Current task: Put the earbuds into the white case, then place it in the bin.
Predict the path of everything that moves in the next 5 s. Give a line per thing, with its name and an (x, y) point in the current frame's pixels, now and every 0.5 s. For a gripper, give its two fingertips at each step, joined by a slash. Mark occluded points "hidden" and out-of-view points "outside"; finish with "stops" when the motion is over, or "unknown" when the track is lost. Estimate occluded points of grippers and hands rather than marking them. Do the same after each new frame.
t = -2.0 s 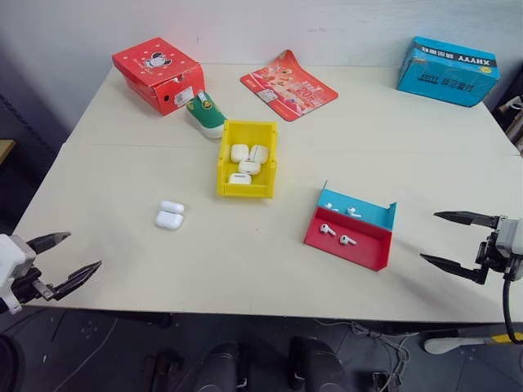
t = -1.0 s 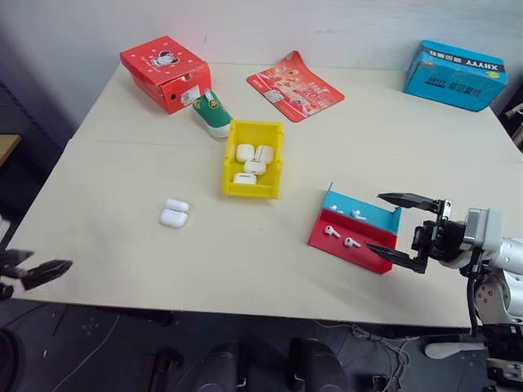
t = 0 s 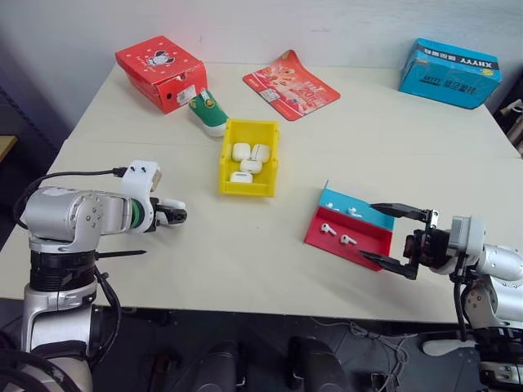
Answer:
white earbud charging case: (172, 212) (178, 210) (166, 216) (205, 205) (267, 222) (272, 228) (266, 231) (271, 233) stops
left gripper: (186, 215)/(179, 220) (194, 213)/(186, 218) (180, 220)/(173, 225) (199, 195)/(223, 222) (268, 206)/(286, 246) (273, 211)/(288, 253) (270, 215)/(283, 255) (276, 216)/(288, 256) stops
right gripper: (369, 205)/(360, 252) (369, 209)/(357, 255) (373, 212)/(360, 257) (410, 203)/(390, 243) (449, 242)/(422, 272) (397, 228)/(381, 256) (351, 229)/(345, 244) (353, 237)/(347, 252) stops

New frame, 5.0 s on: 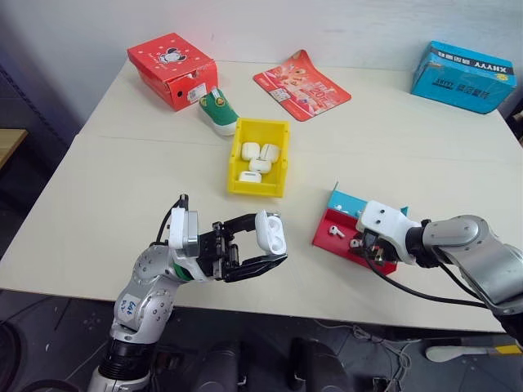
white earbud charging case: (271, 233) (272, 232) (277, 224) (292, 210) (295, 209) (297, 207) (271, 210) (255, 211) (261, 212) (263, 217) (263, 218)
white earbud: (356, 243) (356, 240) (348, 209) (325, 170) (316, 180) (306, 190) (278, 199) (262, 204) (266, 205) (268, 210) (268, 211)
left gripper: (276, 216)/(288, 256) (277, 215)/(288, 255) (282, 207)/(293, 250) (299, 193)/(307, 239) (300, 193)/(310, 237) (302, 192)/(313, 235) (276, 197)/(286, 235) (260, 199)/(270, 235) (265, 199)/(276, 236) (266, 204)/(279, 240) (266, 205)/(279, 240)
right gripper: (355, 237)/(349, 251) (353, 236)/(350, 244) (345, 203)/(342, 213) (322, 159)/(318, 174) (312, 168)/(308, 184) (303, 178)/(299, 194) (415, 202)/(393, 223) (484, 224)/(451, 247) (409, 180)/(388, 210) (361, 197)/(356, 207) (360, 205)/(356, 214)

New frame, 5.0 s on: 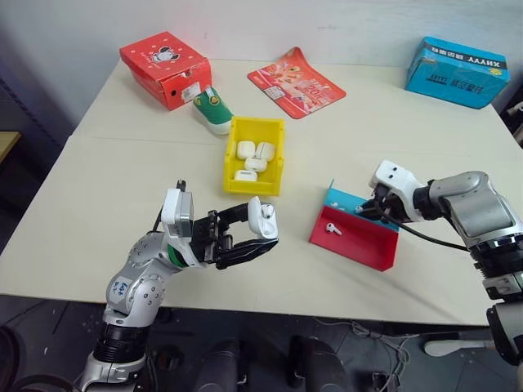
white earbud charging case: (263, 218) (263, 218) (262, 218) (268, 207) (284, 188) (290, 182) (289, 181) (288, 190) (287, 207) (286, 224) (280, 207)
white earbud: (268, 211) (268, 211) (267, 211) (273, 199) (289, 181) (294, 173) (293, 172) hidden hidden hidden hidden
white earbud: (360, 211) (359, 209) (359, 209) (359, 160) (327, 157) (303, 176) (296, 186) hidden hidden hidden hidden
left gripper: (266, 205)/(279, 240) (266, 205)/(279, 240) (266, 205)/(279, 240) (272, 193)/(283, 229) (287, 176)/(301, 210) (292, 171)/(310, 203) (291, 170)/(308, 200) (290, 179)/(304, 209) (290, 194)/(300, 224) (289, 209)/(297, 239) (280, 189)/(290, 219)
right gripper: (360, 205)/(356, 214) (358, 205)/(354, 213) (357, 205)/(354, 213) (358, 152)/(354, 160) (325, 145)/(324, 152) (302, 165)/(300, 174) (298, 173)/(296, 186) (300, 189)/(300, 204) (300, 205)/(299, 215) (299, 222)/(298, 226) (338, 230)/(327, 238)

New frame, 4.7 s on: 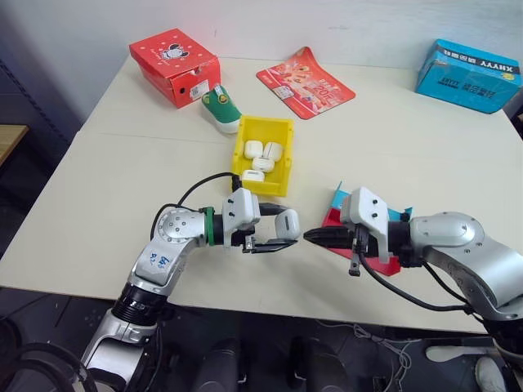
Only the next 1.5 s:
white earbud charging case: (287, 225) (275, 195) (264, 165) (248, 145)
left gripper: (291, 210)/(297, 241) (273, 176)/(285, 204) (255, 142)/(274, 168) (212, 129)/(234, 159)
right gripper: (304, 234)/(303, 237) (360, 227)/(343, 239) (417, 221)/(382, 241) (452, 214)/(409, 244)

